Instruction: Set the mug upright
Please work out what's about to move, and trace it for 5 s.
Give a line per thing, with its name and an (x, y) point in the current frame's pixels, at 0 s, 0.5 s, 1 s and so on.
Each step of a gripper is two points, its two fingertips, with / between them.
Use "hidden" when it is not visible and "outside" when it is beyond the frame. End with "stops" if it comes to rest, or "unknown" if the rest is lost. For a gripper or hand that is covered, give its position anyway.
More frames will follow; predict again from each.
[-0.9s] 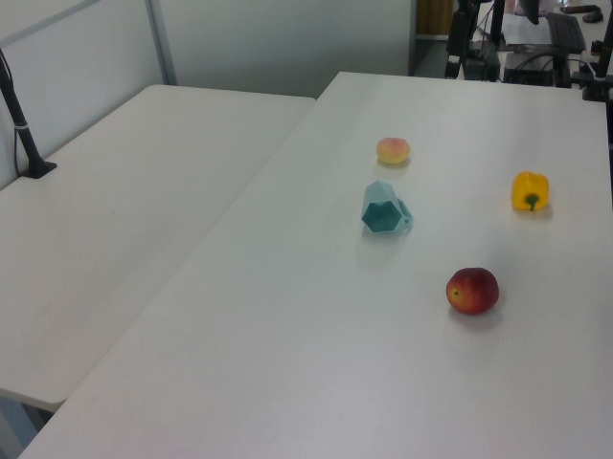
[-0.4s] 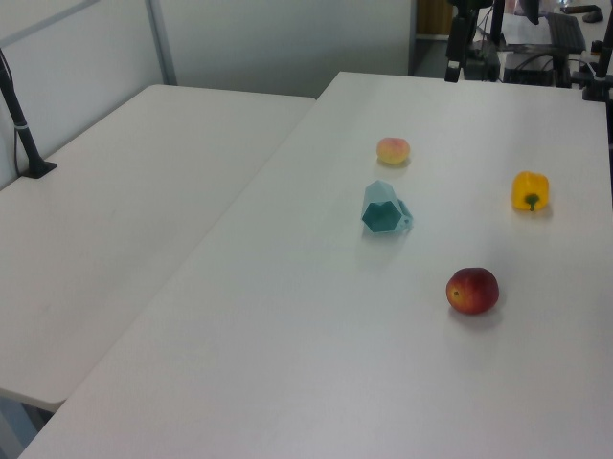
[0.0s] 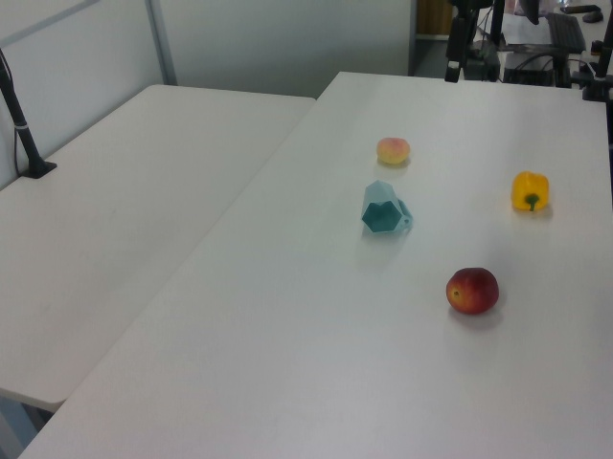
gripper: (458, 68)/(450, 82) (458, 69)/(450, 83) (458, 69)/(449, 83) (458, 69)/(449, 83) (458, 69)/(449, 83) (459, 67)/(450, 82) (449, 83)/(445, 109) (406, 130)/(398, 166) (383, 166)/(376, 205) (378, 177)/(372, 216) (385, 162)/(379, 197)

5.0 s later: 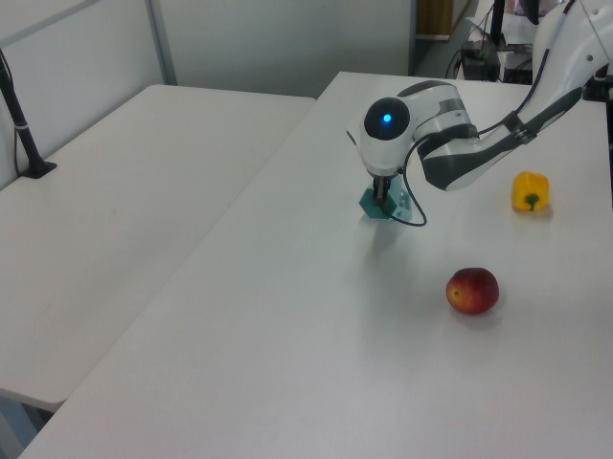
light blue faceted mug: (385, 198) (386, 195) (387, 188) (385, 180) (383, 192) (376, 216) (372, 226) stops
gripper: (385, 163)/(380, 198) (385, 172)/(383, 186) (388, 177)/(387, 180) (386, 168)/(386, 171) (381, 189)/(380, 191) (369, 215)/(370, 217) (364, 221)/(365, 224) (358, 202)/(364, 223) (400, 116)/(396, 136) (518, 22)/(512, 35) (512, 22)/(502, 31)

